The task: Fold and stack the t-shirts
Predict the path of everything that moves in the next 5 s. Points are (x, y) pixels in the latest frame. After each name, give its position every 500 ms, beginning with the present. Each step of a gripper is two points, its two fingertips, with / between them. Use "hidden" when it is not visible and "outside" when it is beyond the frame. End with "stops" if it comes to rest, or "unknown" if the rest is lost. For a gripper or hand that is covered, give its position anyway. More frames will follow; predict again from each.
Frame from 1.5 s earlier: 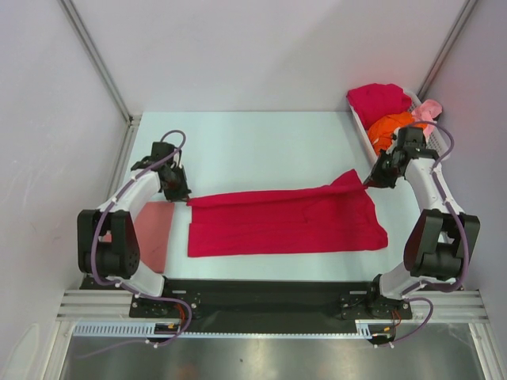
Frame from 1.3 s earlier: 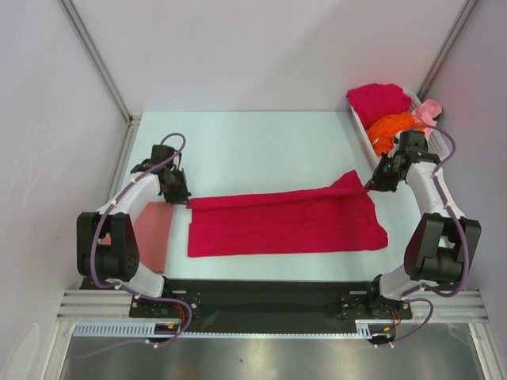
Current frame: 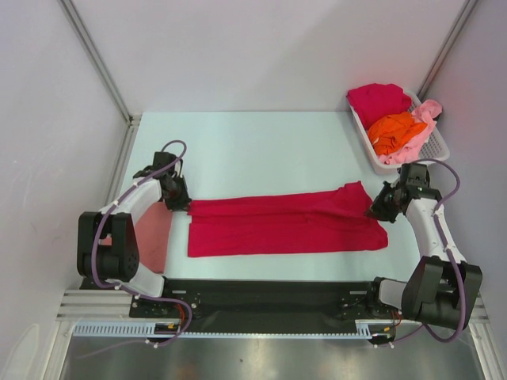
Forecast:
robot's left gripper: (189, 209)/(189, 209) (180, 211)/(187, 209) (202, 204)/(209, 202) (210, 211)/(217, 210) (213, 212)/(221, 211) (219, 208)/(228, 206) (220, 208)/(228, 206) (220, 209)/(228, 207) (218, 210)/(227, 208) stops
robot's right gripper: (366, 214)/(366, 214) (365, 220)/(372, 226) (319, 183)/(328, 187) (320, 182)/(327, 185) (356, 194)/(368, 202) (356, 217)/(368, 224) (357, 221)/(367, 226) (357, 224)/(365, 228) (360, 228)/(360, 228) (360, 223)/(360, 223) (356, 238)/(356, 238)

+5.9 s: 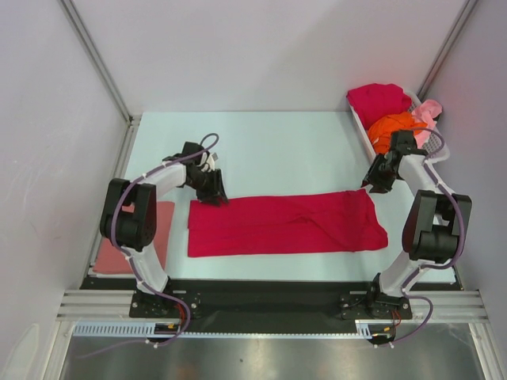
robot's left gripper: (220, 205)/(227, 203) (215, 204)/(219, 203) (213, 205)/(218, 203) (213, 205)/(218, 204) (212, 205)/(217, 204) (204, 201)/(211, 200) (218, 201)/(229, 200) (226, 205)/(236, 204) (223, 212)/(234, 211) stops
robot's right gripper: (362, 186)/(370, 190) (363, 188)/(369, 190) (362, 190)/(369, 192) (370, 191)/(370, 191) (375, 191)/(375, 191) (372, 185)/(380, 188) (364, 189)/(377, 195) (351, 198)/(354, 200) (364, 196)/(367, 197) (350, 185)/(362, 187) (319, 204)/(329, 206)

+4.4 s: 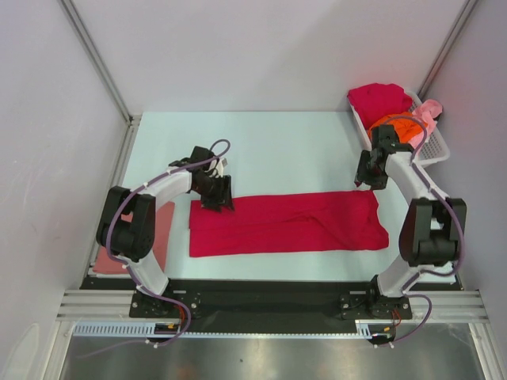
robot's left gripper: (221, 211)/(233, 210) (223, 211)/(234, 210) (223, 212)/(233, 211) (224, 214)/(234, 213) (227, 210)/(237, 209) (231, 211)/(241, 210) (256, 201)/(268, 202) (308, 199)/(319, 202) (302, 201)/(313, 202) (310, 205)/(317, 205) (315, 206)/(315, 206)
robot's right gripper: (358, 186)/(369, 189) (320, 203)/(331, 206) (319, 206)/(330, 208) (322, 209)/(329, 210) (322, 208)/(323, 208) (308, 195)/(314, 195) (348, 192)/(359, 197) (359, 202)/(369, 210) (355, 204)/(364, 211) (355, 207)/(362, 212) (354, 206)/(354, 206)

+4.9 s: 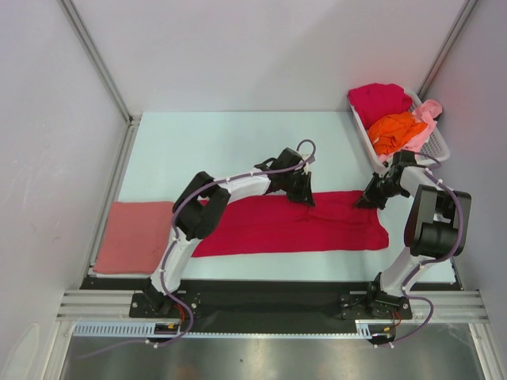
robot's left gripper: (315, 206)/(315, 206) (311, 206)/(311, 206) (311, 202)/(311, 202) (310, 202)/(310, 202) (303, 204)/(312, 204) (299, 212)/(311, 213) (304, 218)/(310, 219) (300, 219)/(308, 221) (319, 206)/(326, 206) (313, 219)/(320, 219) (305, 201)/(315, 202)
robot's right gripper: (354, 206)/(354, 206) (356, 203)/(356, 203) (355, 203)/(355, 203) (355, 198)/(355, 198) (357, 196)/(363, 200) (358, 202)/(367, 208) (356, 209)/(358, 210) (357, 215)/(358, 216) (351, 193)/(354, 195) (350, 191)/(354, 194) (348, 189)/(355, 193)

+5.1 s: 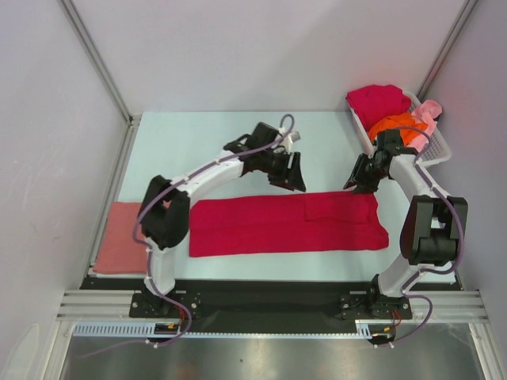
red t-shirt: (288, 223) (288, 223) (288, 223) (288, 223) (288, 223) (288, 223) (288, 223) (288, 223) (288, 223) (283, 218) (277, 212)
robot's left gripper: (294, 189)/(305, 190) (248, 203)/(260, 202) (224, 205)/(240, 203) (223, 191)/(237, 188) (214, 201)/(228, 198) (219, 205)/(232, 203) (217, 206)/(230, 205) (218, 206)/(230, 205) (218, 208)/(230, 207) stops
robot's right gripper: (345, 188)/(353, 192) (342, 200)/(350, 204) (347, 183)/(361, 189) (350, 198)/(363, 207) (338, 191)/(359, 207) (344, 172)/(355, 185) (343, 177)/(353, 186) (348, 185)/(357, 192) (350, 187)/(355, 192) (352, 193)/(352, 193) (330, 172)/(330, 172)

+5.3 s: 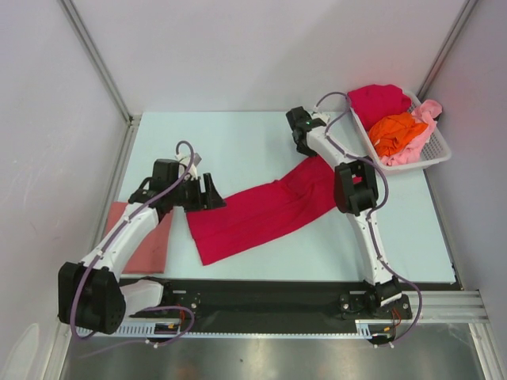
red t-shirt: (273, 208) (268, 202) (265, 197) (262, 192) (266, 196) (271, 206) (273, 210) (272, 210) (273, 204) (276, 195) (276, 195)
robot's left gripper: (209, 206)/(225, 204) (199, 199)/(216, 196) (189, 215)/(206, 212) (201, 222)/(207, 220) (215, 239)/(215, 239) (244, 265)/(244, 265) (229, 265)/(243, 258) (217, 240)/(231, 236) (221, 226)/(233, 223) (222, 230)/(239, 226) (228, 239)/(242, 236)
robot's right gripper: (312, 155)/(312, 155) (294, 132)/(294, 132) (281, 123)/(281, 123) (268, 120)/(282, 123) (300, 115)/(314, 121) (298, 149)/(312, 157) (306, 151)/(318, 159) (309, 152)/(313, 154) (305, 135)/(305, 135) (302, 123)/(306, 127) (315, 128)/(330, 136)

